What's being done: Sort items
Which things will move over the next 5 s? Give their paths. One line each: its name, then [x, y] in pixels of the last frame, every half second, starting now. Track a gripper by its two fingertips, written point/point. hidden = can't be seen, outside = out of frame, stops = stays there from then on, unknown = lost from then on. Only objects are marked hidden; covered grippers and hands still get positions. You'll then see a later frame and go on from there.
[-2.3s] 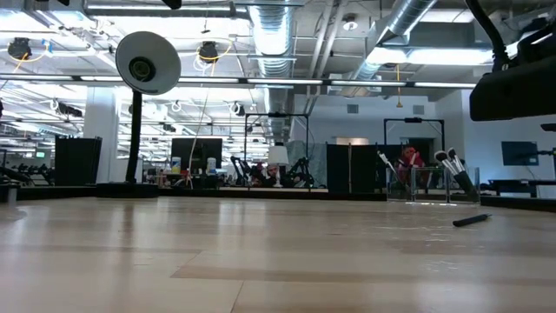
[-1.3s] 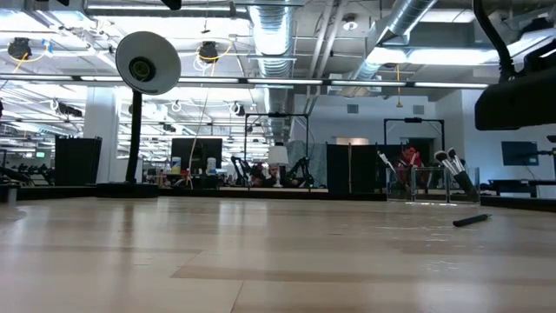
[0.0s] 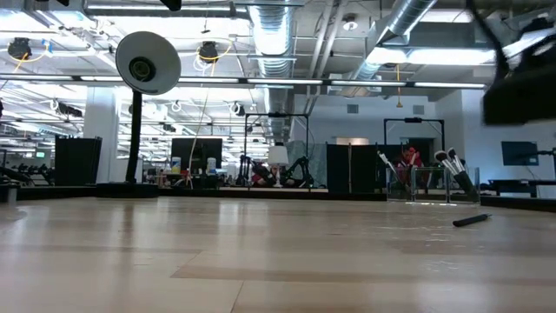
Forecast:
slim makeup brush with silver ferrule: hidden [522, 108] [402, 90] [387, 82] [391, 100] [393, 118] [391, 135] [392, 150] [394, 157] [396, 172] [396, 172]
robot's right gripper: outside [522, 114]/[523, 114] [395, 81]/[396, 81] [380, 73]/[381, 73] [385, 100]/[385, 100] [393, 111]/[393, 111] [392, 137]/[392, 137] [393, 146]/[395, 146] [391, 150]/[395, 150] [387, 152]/[392, 152] [387, 126]/[392, 127]

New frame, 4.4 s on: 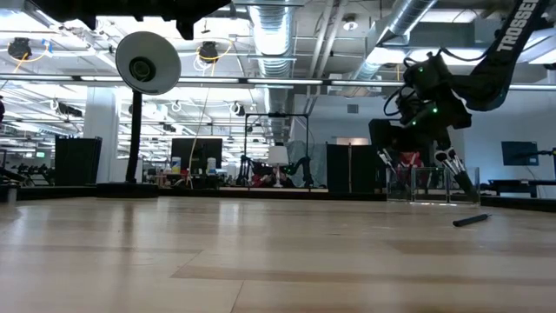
robot's right gripper: [387, 150]/[391, 150] [387, 137]/[391, 137] [390, 103]/[394, 105] [383, 110]/[387, 112] [386, 105]/[390, 107] [440, 128]/[445, 132] outside outside outside outside outside

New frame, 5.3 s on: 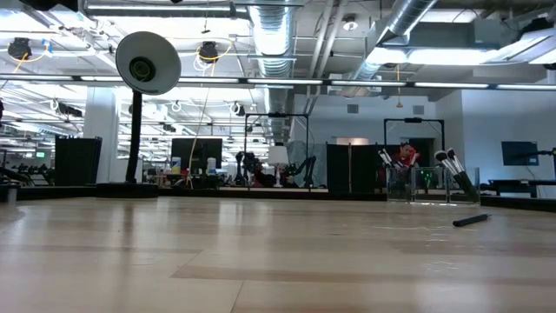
large fan makeup brush: hidden hidden hidden hidden [517, 125] [420, 98] [369, 110] [397, 106] [431, 103] [448, 87] [456, 90]
robot's left gripper: outside outside outside outside outside outside outside outside outside [250, 38]/[250, 35] [250, 24]/[251, 19]
robot's right gripper: outside outside outside outside outside [416, 101]/[419, 101] [363, 110]/[365, 109] [396, 112]/[398, 112] [427, 106]/[429, 107] [446, 94]/[449, 94] [451, 92]/[454, 92]

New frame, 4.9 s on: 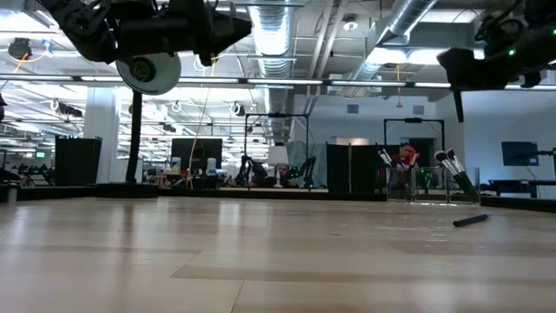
large fan makeup brush: [455, 86] [460, 105] [463, 121] [461, 125] [457, 134] [455, 137] [455, 141] [455, 148] [454, 157] [452, 164] [452, 169]
robot's left gripper: [251, 30]/[252, 26] [248, 16]/[249, 12] stops
robot's right gripper: [452, 88]/[455, 88] [455, 116]/[458, 116] [462, 125]/[465, 125] [460, 127]/[463, 127] [457, 137]/[461, 137] [452, 138]/[456, 138] [451, 140]/[455, 141] [452, 148]/[456, 148] [450, 156]/[455, 157] [446, 161]/[451, 162] [445, 161]/[452, 162]

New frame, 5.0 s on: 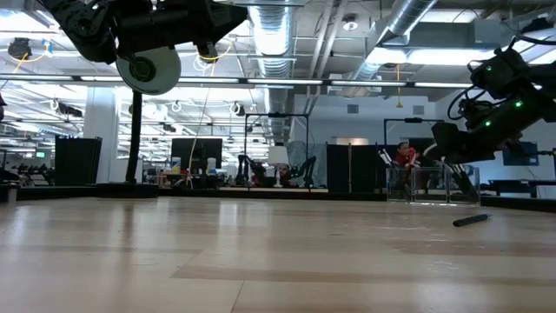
thin black makeup brush: [472, 220] [472, 220] [472, 220] [472, 220] [472, 220] [472, 220] [472, 220] [472, 220] [472, 220] [481, 220] [503, 222]
robot's left gripper: [247, 15]/[247, 11] [247, 14]/[248, 9] [261, 9]/[262, 4] [261, 12]/[262, 7] [254, 22]/[256, 18] [235, 16]/[236, 12] outside outside outside outside outside
robot's right gripper: [445, 161]/[452, 162] [442, 152]/[450, 154] [428, 134]/[435, 136] [412, 121]/[418, 124] [396, 117]/[401, 120] [427, 150]/[440, 154] [463, 179]/[484, 181] [474, 209]/[496, 209] [478, 214]/[501, 215] [492, 221]/[509, 222] [502, 223]/[516, 223]

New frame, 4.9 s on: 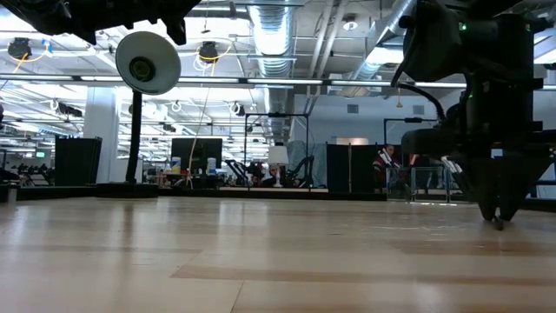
thin black makeup brush: [498, 222] [523, 222] [547, 223] [553, 222] [459, 183] [412, 133] [398, 123] [391, 132] [386, 143] [386, 154] [394, 170]
robot's left gripper: outside outside outside outside outside outside outside [227, 35]/[225, 28] [229, 38]/[227, 32] stops
robot's right gripper: [502, 223]/[515, 223] [512, 223]/[519, 223] [541, 226]/[550, 226] [552, 222]/[553, 222] [437, 163]/[437, 163] [396, 129]/[396, 129] [394, 112]/[394, 112] [386, 120]/[386, 120] [381, 130]/[381, 130] [378, 142]/[378, 142] [387, 148]/[387, 148]

